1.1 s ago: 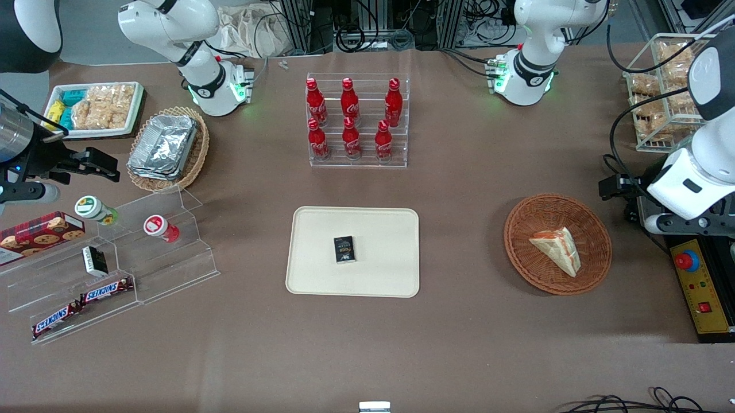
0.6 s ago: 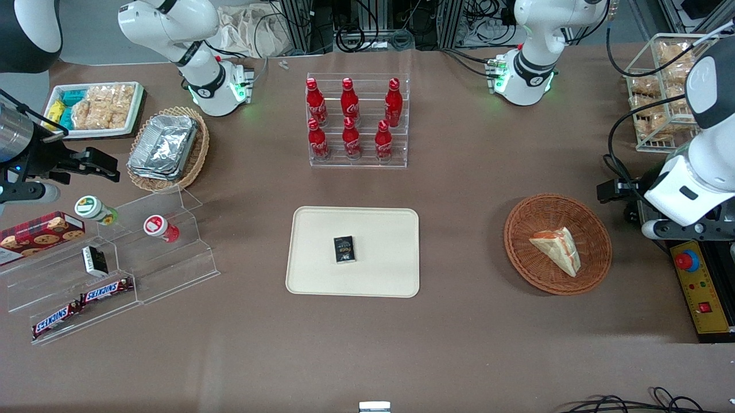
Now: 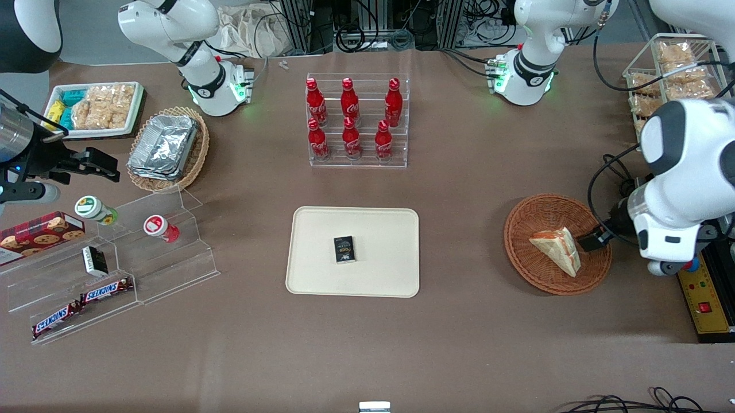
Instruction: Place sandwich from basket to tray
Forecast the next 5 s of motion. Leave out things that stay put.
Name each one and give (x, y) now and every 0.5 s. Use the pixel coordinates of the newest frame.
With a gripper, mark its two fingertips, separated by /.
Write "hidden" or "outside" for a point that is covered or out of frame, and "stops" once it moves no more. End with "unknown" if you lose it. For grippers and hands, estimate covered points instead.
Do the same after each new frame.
wrapped triangular sandwich: (557, 249) (557, 249) (557, 249) (557, 249) (561, 252) (566, 255) (528, 250) (446, 255) hidden hidden hidden
gripper: (587, 248)/(615, 223) (570, 262)/(590, 236) (562, 266)/(580, 240) (559, 268)/(574, 245) (562, 266)/(568, 256) (581, 267)/(584, 261) (540, 263)/(546, 258) (443, 268)/(450, 265) (403, 266)/(410, 264) (399, 263)/(405, 262) (393, 278)/(421, 272)

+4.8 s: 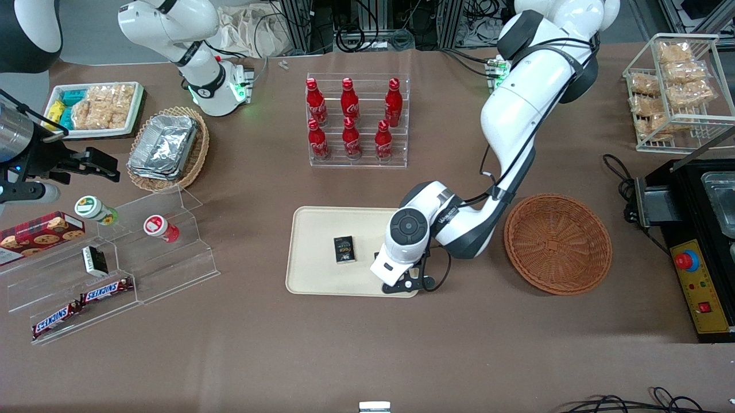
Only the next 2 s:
gripper: (392, 268)/(411, 266) (437, 288)/(472, 276) (497, 269)/(535, 253) (558, 240)/(600, 228) (590, 222)/(636, 218)

